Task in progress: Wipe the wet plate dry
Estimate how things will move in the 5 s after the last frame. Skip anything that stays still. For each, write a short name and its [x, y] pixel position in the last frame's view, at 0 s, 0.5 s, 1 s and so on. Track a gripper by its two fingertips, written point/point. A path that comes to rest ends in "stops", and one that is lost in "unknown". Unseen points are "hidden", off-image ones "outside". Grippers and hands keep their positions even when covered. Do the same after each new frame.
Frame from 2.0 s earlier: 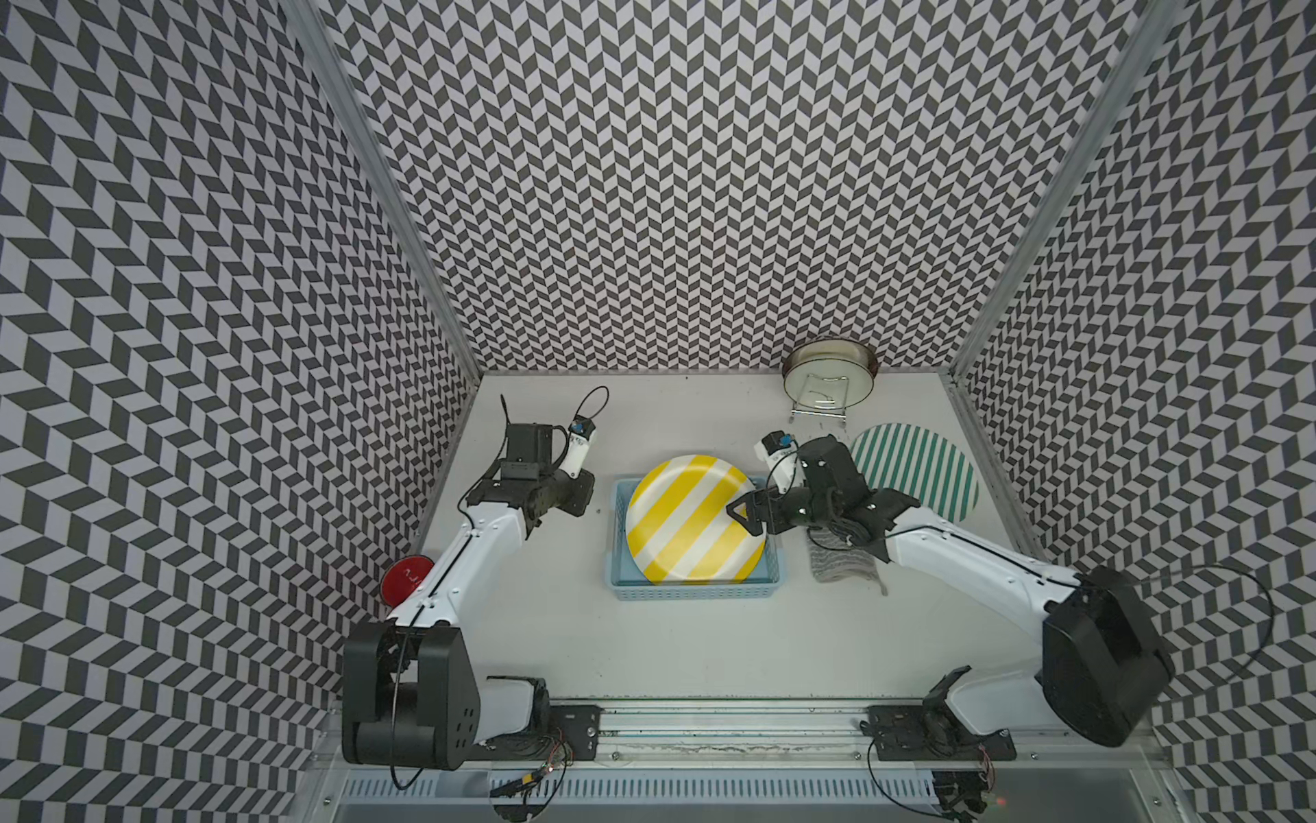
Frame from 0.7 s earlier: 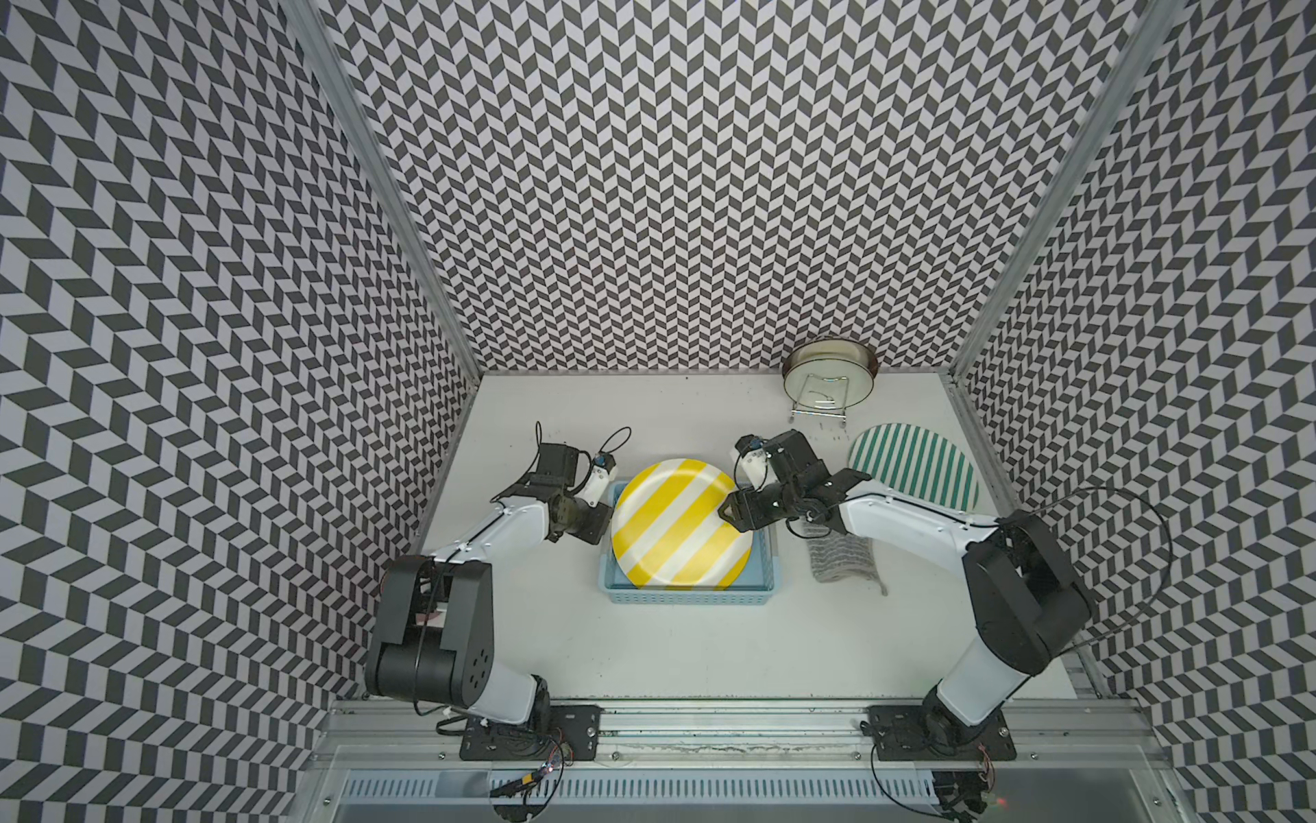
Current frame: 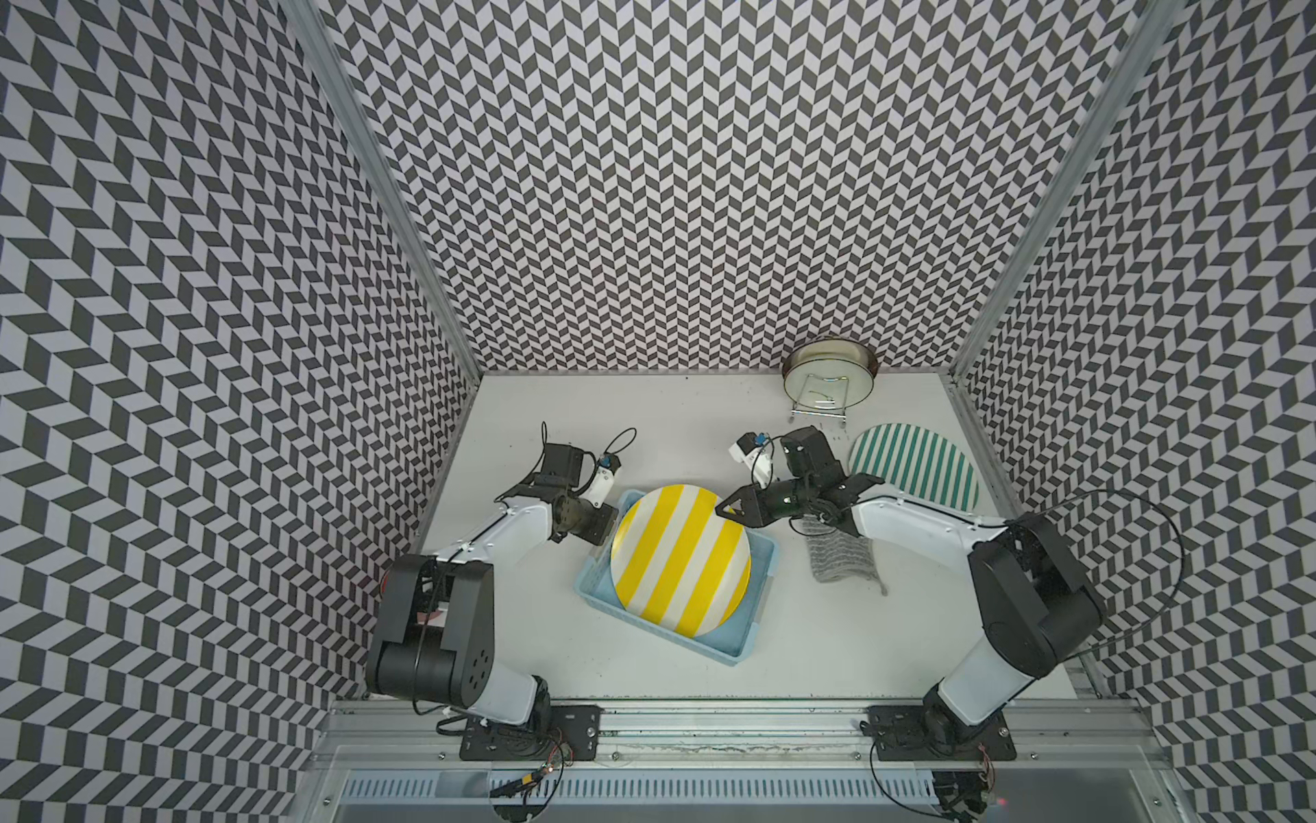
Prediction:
yellow and white striped plate: [681, 558] [691, 547] [700, 523] [710, 499] [716, 475] [711, 455] [705, 437] [703, 429] [705, 434] [714, 444] [711, 446]
grey striped cloth: [839, 545] [839, 545] [839, 545] [839, 545] [839, 545] [839, 545] [839, 545] [843, 533] [830, 455] [714, 377] [718, 391]
robot's left gripper: [608, 522]/[611, 523] [588, 487]/[613, 499] [581, 423]/[627, 443] [642, 463]/[662, 487] [666, 477]/[670, 486] [664, 466]/[666, 468] [656, 440]/[659, 442] [656, 440]/[658, 442] [659, 447]/[661, 448] [672, 451]/[674, 453] [670, 456]/[673, 457]
robot's right gripper: [715, 511]/[721, 509] [733, 497]/[734, 497] [778, 457]/[779, 457] [784, 448]/[785, 448] [784, 446]/[784, 446] [795, 448]/[813, 451] [834, 518]/[866, 530] [842, 543]/[847, 545] [854, 452]/[857, 452] [723, 376]/[726, 375] [719, 389]/[723, 390]

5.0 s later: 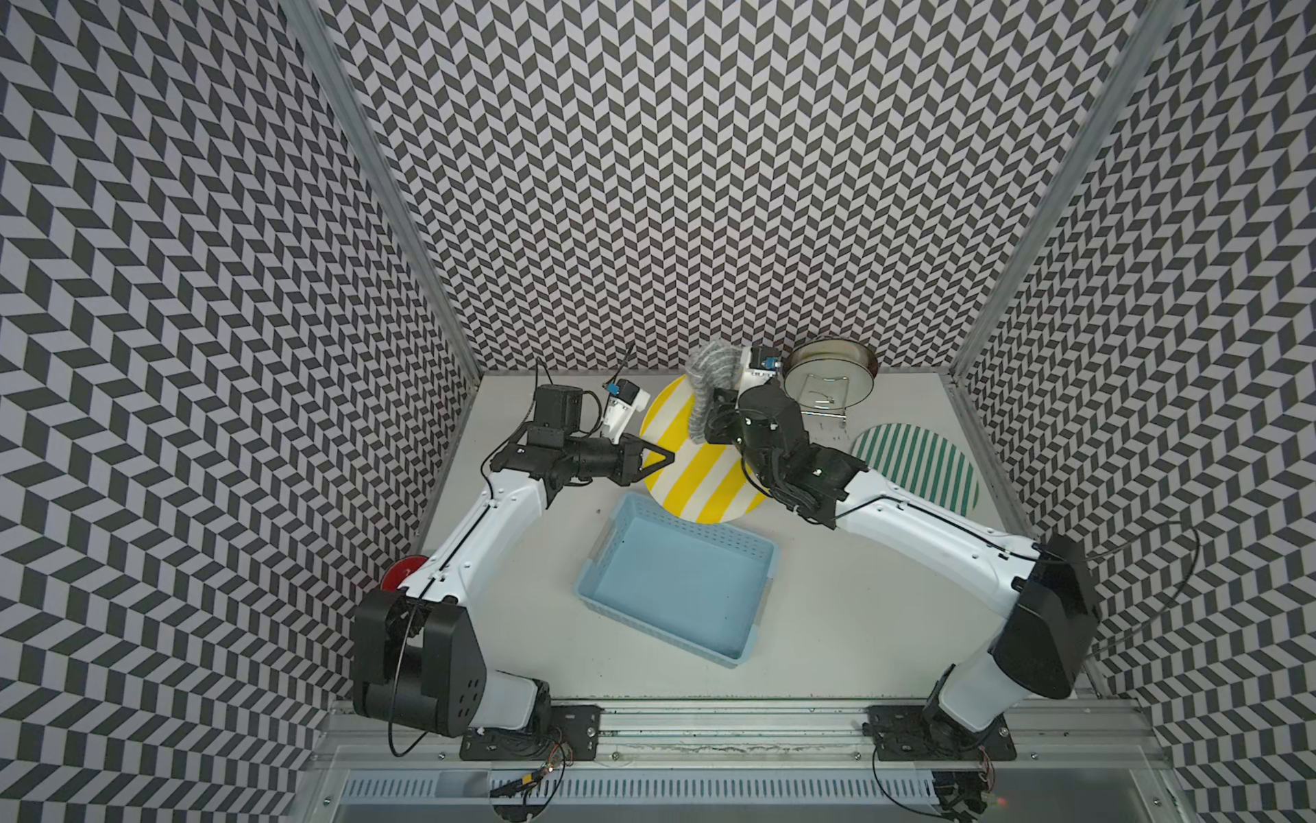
yellow and white striped plate: [711, 446] [711, 442] [710, 442] [709, 442] [707, 442] [714, 432] [711, 426] [714, 430] [728, 489] [753, 556] [753, 557]
grey striped cloth: [718, 391] [765, 395] [764, 407] [764, 420] [763, 432] [668, 490] [681, 486] [791, 456] [811, 438] [736, 459] [727, 488]
robot's left gripper: [670, 456]/[673, 457] [669, 455]/[671, 456] [667, 454]/[670, 455] [670, 457]/[672, 458] [665, 455]/[668, 456] [670, 453]/[672, 454] [668, 449]/[671, 451] [666, 443]/[669, 445] [667, 475]/[669, 480] [700, 529]/[700, 534] [703, 532]/[703, 538]
robot's right gripper: [719, 389]/[723, 390] [759, 397]/[763, 398] [652, 417]/[656, 416] [690, 428]/[693, 427] [761, 434]/[765, 435] [664, 484]/[668, 483] [688, 483]/[691, 482] [803, 454]/[806, 455] [812, 434]/[814, 434] [730, 461]/[730, 460] [712, 503]/[711, 501]

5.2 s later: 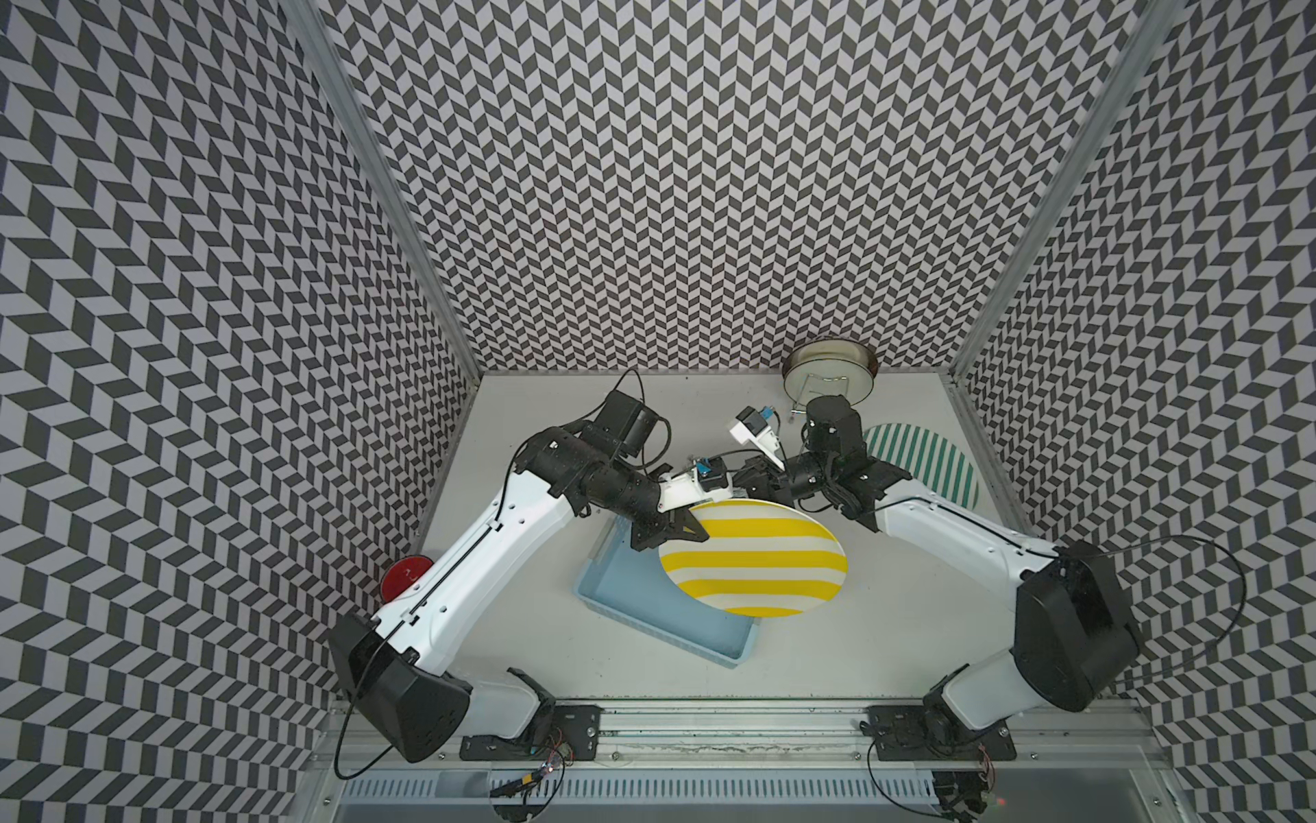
yellow and white striped plate: [753, 558] [744, 547] [722, 536] [702, 520] [687, 498] [678, 467] [679, 434] [688, 420] [698, 416] [704, 407] [705, 403]
grey striped cloth: [724, 500] [725, 500] [727, 486] [733, 470] [742, 457] [747, 457] [750, 465] [751, 471] [750, 474] [735, 479] [709, 486]
robot's left gripper: [704, 530]/[704, 536] [696, 522]/[696, 527] [674, 509]/[675, 514] [654, 505]/[655, 510] [634, 481]/[636, 486] [618, 461]/[619, 465] [622, 440]/[624, 443] [629, 434]/[630, 434] [648, 432]/[649, 431] [654, 425]/[655, 423] [661, 424]/[662, 422]
robot's right gripper: [711, 508]/[710, 506] [711, 508]/[710, 507] [715, 497]/[714, 495] [728, 481]/[727, 479] [735, 469]/[734, 467] [736, 460]/[736, 458] [738, 462]/[738, 460] [739, 464]/[739, 463] [736, 461]/[736, 460] [726, 461]/[727, 461] [705, 471]/[707, 470]

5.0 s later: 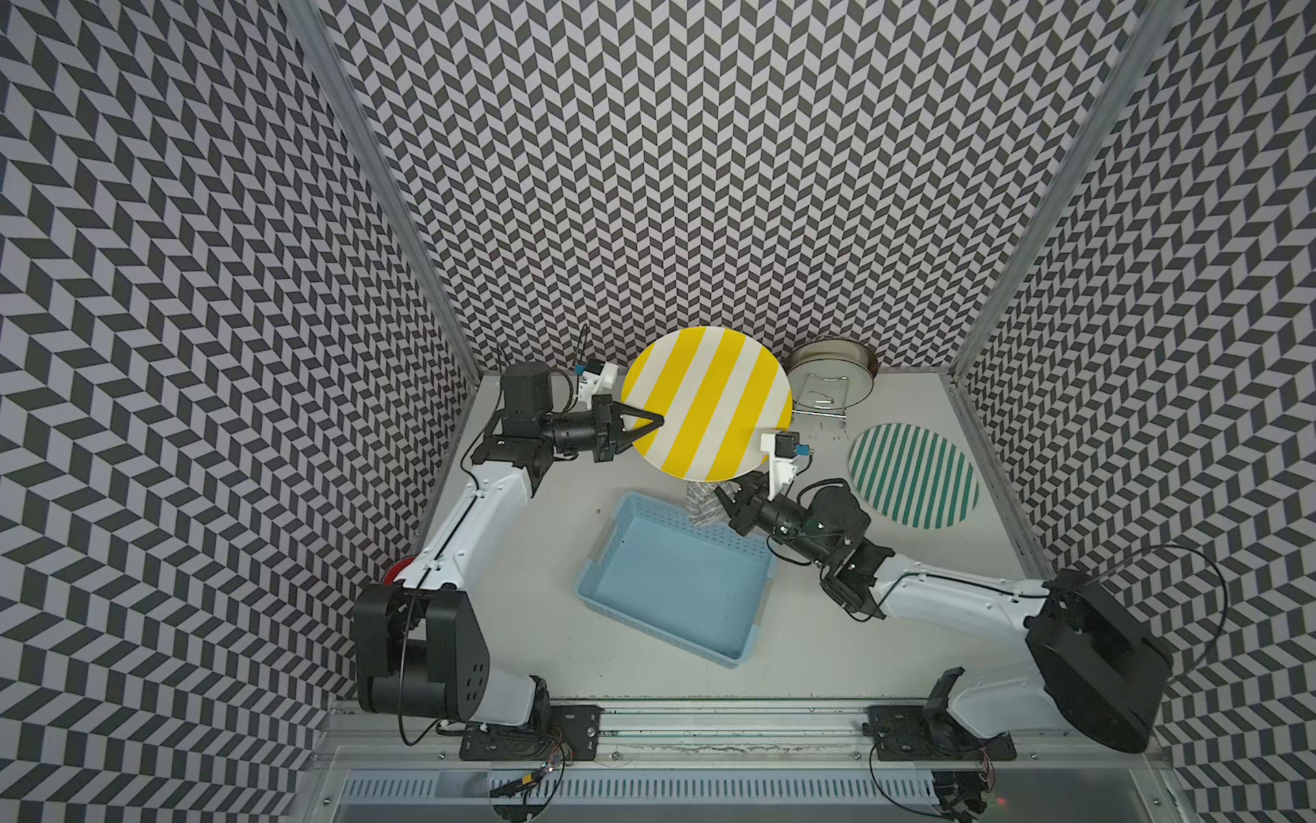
yellow and white striped plate: [705, 403] [707, 395] [709, 393] [690, 386] [673, 377] [687, 394] [709, 418] [727, 439] [774, 454] [868, 464] [940, 471]
grey striped cloth: [709, 486] [672, 484] [648, 482] [703, 439] [821, 487] [840, 523] [832, 548] [827, 564] stops
robot's left gripper: [661, 424]/[662, 422] [665, 420]/[666, 418] [667, 417]/[668, 415] [653, 404]/[655, 402] [635, 396]/[638, 394] [633, 394]/[636, 394] [648, 415]/[651, 416] [677, 449]/[678, 451] [678, 430]/[695, 452] [594, 386]/[639, 401] [579, 414]/[627, 427]
robot's right gripper: [705, 471]/[707, 470] [668, 469]/[670, 467] [637, 465]/[639, 463] [682, 434]/[684, 432] [836, 477]/[839, 478] [811, 540]/[848, 554] [816, 464]/[854, 471] [791, 471]/[806, 466] [806, 459]/[808, 459] [930, 468]/[931, 471] [953, 497]/[953, 501]

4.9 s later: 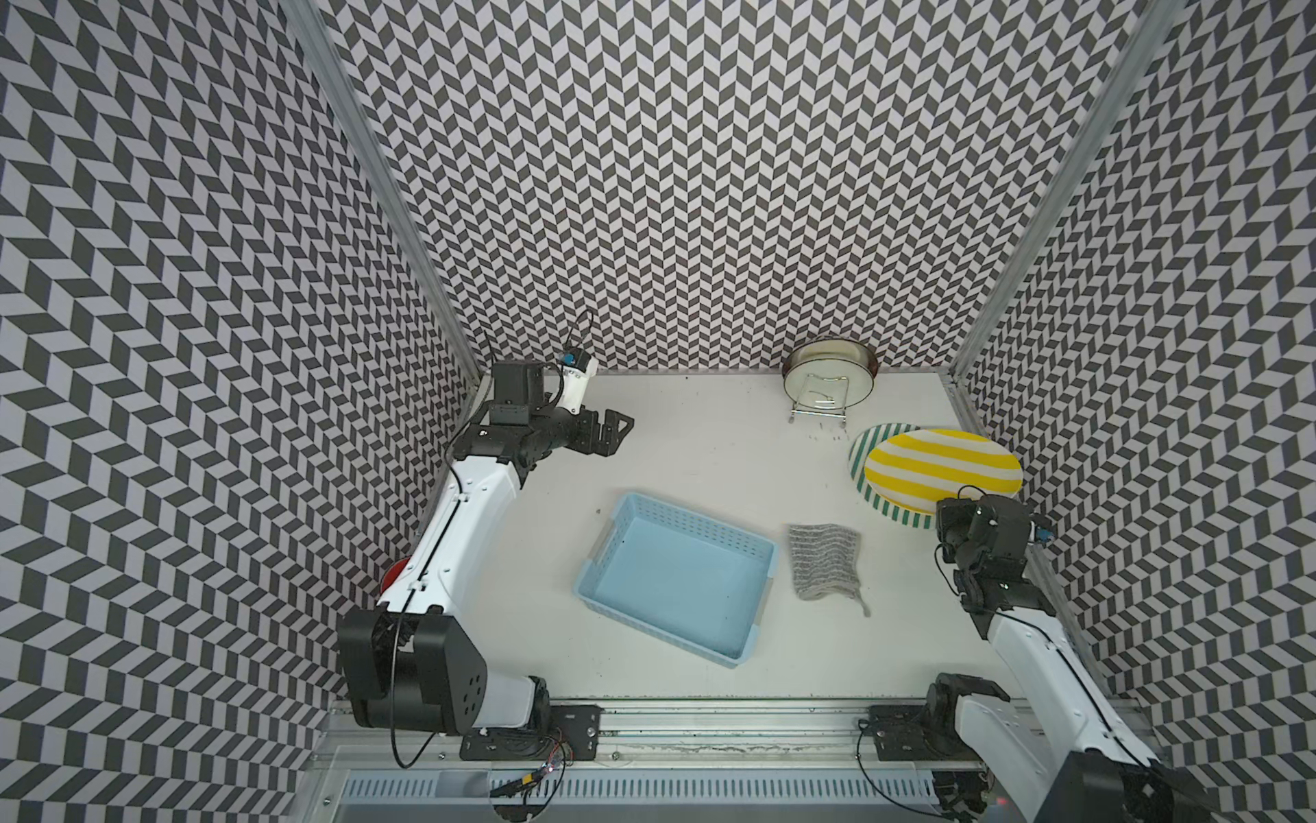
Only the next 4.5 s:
yellow and white striped plate: [944, 471] [927, 471] [912, 471] stops
light blue plastic basket: [677, 578] [677, 578] [677, 578] [677, 578] [677, 578] [677, 578] [685, 560] [701, 523] stops
robot's left gripper: [582, 409]/[629, 422] [575, 418]/[623, 432] [570, 423]/[619, 437] [564, 434]/[613, 448] [559, 453]/[593, 463] [556, 477]/[570, 481] [563, 476]/[578, 480] [563, 477]/[579, 482] [530, 479]/[580, 484] [524, 485]/[576, 485]
robot's right gripper: [950, 500]/[950, 504] [933, 493]/[933, 496] [920, 495]/[923, 513] [914, 484]/[929, 527] [861, 487]/[883, 514] [699, 555]/[717, 542] [695, 526]/[724, 515] [703, 467]/[733, 461] [803, 429]/[843, 429] [856, 450]/[913, 459]

